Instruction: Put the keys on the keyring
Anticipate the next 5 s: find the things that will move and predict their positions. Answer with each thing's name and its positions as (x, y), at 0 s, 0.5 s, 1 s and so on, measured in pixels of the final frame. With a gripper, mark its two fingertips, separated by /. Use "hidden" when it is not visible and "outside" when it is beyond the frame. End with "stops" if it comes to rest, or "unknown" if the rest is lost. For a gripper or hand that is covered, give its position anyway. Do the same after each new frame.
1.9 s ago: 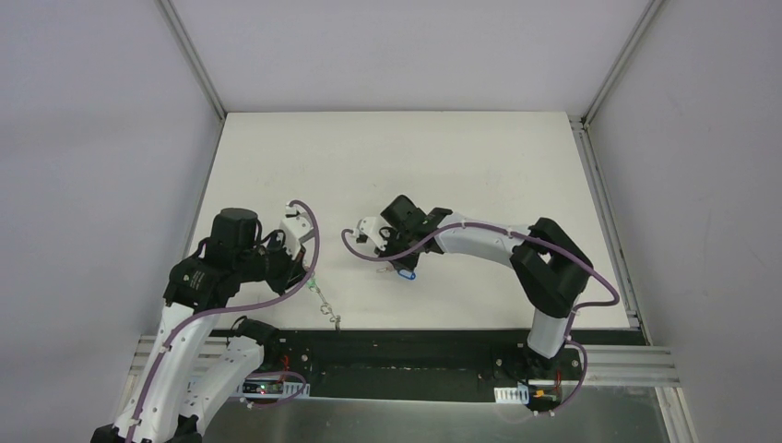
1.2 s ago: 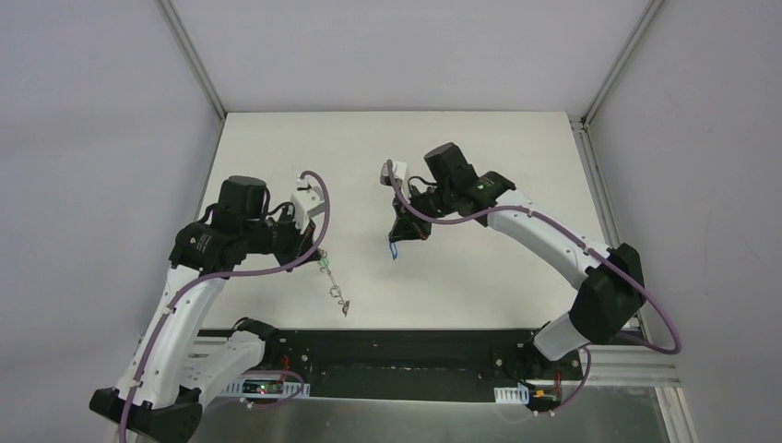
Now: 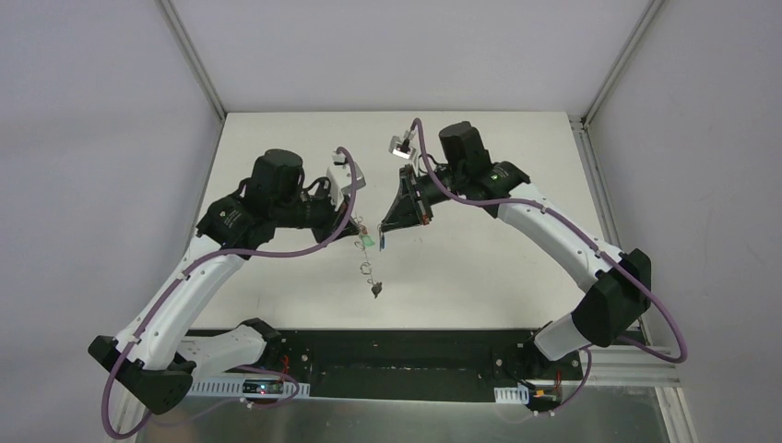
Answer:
large metal keyring with small rings: (364, 250) (369, 262) (370, 263) (367, 265) (366, 266) (369, 266) (371, 266) (365, 268) (362, 264) stops
key with blue tag: (381, 239) (382, 243) (382, 251) (380, 259) (379, 259) (380, 255) (381, 252) (384, 246) (376, 254) (371, 255) (369, 252)
key with green tag: (368, 240) (364, 254) (370, 256) (369, 256) (370, 259) (372, 261) (374, 255) (363, 255) (363, 253) (356, 252) (351, 257)
key with black tag: (376, 289) (376, 306) (374, 305) (363, 306) (361, 309) (370, 310) (380, 308) (365, 314) (361, 306) (364, 302) (371, 301)
robot's left gripper: (360, 229)/(360, 229) (367, 244)/(367, 244) (370, 243)/(370, 243) (370, 243)/(370, 243) (369, 243)/(369, 243) (370, 245)/(370, 245) (370, 245)/(370, 245) (367, 246)/(367, 246) (363, 243)/(363, 243) stops
robot's right gripper: (382, 228)/(382, 228) (381, 234)/(381, 234) (379, 244)/(379, 244) (376, 256)/(376, 256) (377, 254)/(377, 254) (377, 247)/(377, 247) (377, 247)/(377, 247) (382, 237)/(382, 237) (372, 251)/(372, 251) (368, 245)/(368, 245) (366, 243)/(366, 243)

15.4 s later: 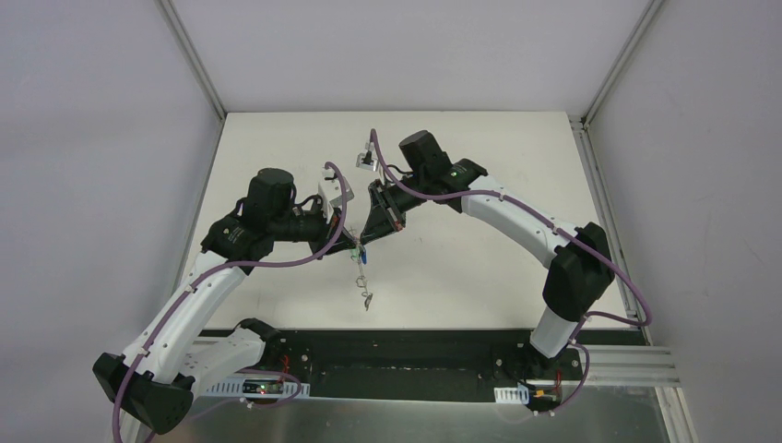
large metal keyring with small rings: (359, 262) (359, 261) (359, 261) (360, 260) (362, 262) (366, 262) (374, 259) (386, 250) stops
key with blue tag: (364, 255) (364, 254) (364, 252) (364, 252) (365, 253) (368, 253) (379, 252) (392, 245) stops
key with green tag: (354, 255) (354, 255) (353, 255) (352, 253) (352, 254) (358, 254) (370, 248) (378, 240) (382, 239) (387, 238) (390, 240)
key with black tag: (368, 302) (368, 302) (368, 301) (371, 300) (374, 301) (375, 303) (378, 302) (396, 292) (394, 290) (378, 290) (379, 289)
robot's left gripper: (358, 243)/(358, 243) (357, 243)/(357, 243) (357, 242)/(357, 242) (357, 242)/(357, 242) (357, 242)/(357, 242) (362, 240)/(362, 240) (373, 236)/(373, 236) (385, 227)/(385, 227) stops
robot's right gripper: (361, 241)/(361, 241) (361, 241)/(361, 241) (361, 241)/(361, 241) (363, 243)/(363, 243) (363, 245)/(364, 244) (375, 243)/(376, 235) (381, 242)/(381, 232) (388, 237)/(388, 229) (395, 232)/(395, 225) stops

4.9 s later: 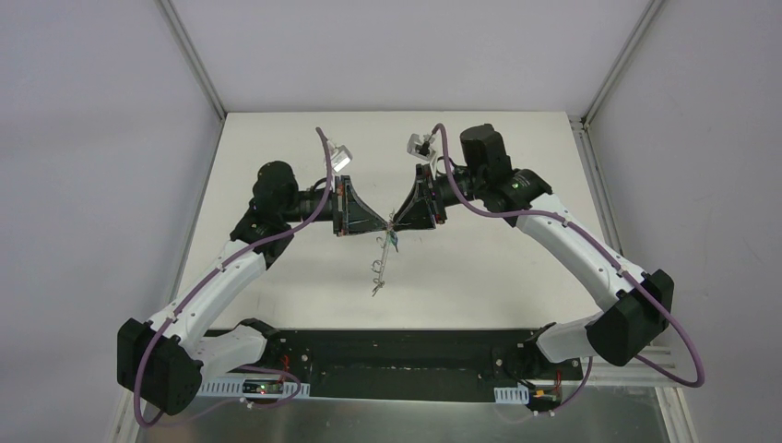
large metal keyring with small rings: (385, 247) (387, 247) (386, 247) (386, 254) (384, 262) (385, 267) (384, 269) (383, 267) (386, 261) (391, 251) (389, 248)
key with blue tag: (395, 241) (395, 240) (395, 241) (395, 248) (394, 256) (393, 261) (391, 263) (391, 263) (391, 257) (395, 244) (395, 241)
key with green tag: (392, 240) (380, 239) (384, 239) (390, 246) (392, 255) (392, 261) (390, 263) (389, 261) (386, 256) (386, 241) (383, 236)
key with black tag: (378, 289) (385, 290) (389, 292) (383, 299) (381, 306) (388, 310) (387, 311) (384, 310) (395, 304) (404, 292) (401, 290)
robot's left gripper: (387, 223)/(387, 223) (388, 222)/(388, 222) (388, 222)/(388, 222) (387, 223)/(387, 223) (378, 229)/(379, 235) (377, 237)/(378, 250) (385, 241)/(385, 246) (386, 245)/(386, 246) (386, 239)/(386, 239) (390, 228)/(390, 228) (389, 226)/(389, 226)
robot's right gripper: (393, 227)/(393, 222) (394, 228)/(394, 224) (391, 229)/(391, 228) (390, 230)/(390, 230) (389, 243)/(389, 243) (387, 251)/(387, 251) (386, 252)/(386, 252) (386, 253)/(386, 253) (387, 244)/(387, 243) (391, 234)/(391, 232) (394, 232)/(394, 232)

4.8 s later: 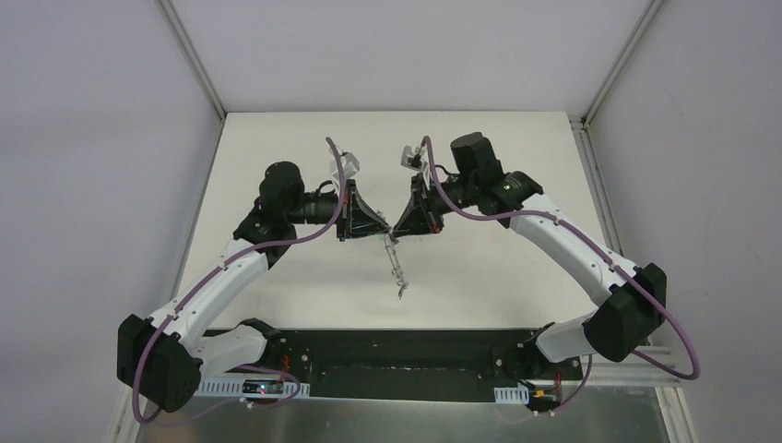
large metal keyring with small rings: (390, 248) (389, 246) (387, 245) (390, 244) (390, 246) (390, 248) (389, 248) (388, 250) (385, 256) (383, 261) (381, 264)
key with blue tag: (395, 240) (396, 243) (392, 238) (397, 243) (397, 244) (396, 245) (396, 244) (395, 245) (393, 251) (390, 256) (389, 259)
key with green tag: (385, 236) (379, 235) (386, 234) (394, 235) (389, 236) (384, 237) (384, 237) (386, 240) (385, 247) (384, 254) (384, 259)
key with black tag: (402, 290) (398, 291) (387, 290) (395, 291) (396, 293) (398, 294) (393, 294) (385, 294) (382, 298) (379, 303) (378, 306)
robot's left gripper: (389, 226)/(389, 226) (390, 225)/(390, 225) (391, 223)/(391, 223) (392, 224)/(392, 224) (392, 223)/(392, 223) (391, 224)/(391, 224) (391, 224)/(391, 224) (391, 224)/(391, 224) (384, 226)/(386, 236) (384, 235)/(384, 241) (385, 243)/(385, 243)
robot's right gripper: (394, 233)/(394, 233) (394, 234)/(394, 234) (392, 237)/(393, 235) (400, 234)/(400, 229) (398, 232)/(398, 228) (393, 234)/(393, 231) (392, 233)/(392, 232) (393, 233)/(393, 233) (388, 246)/(388, 246) stops

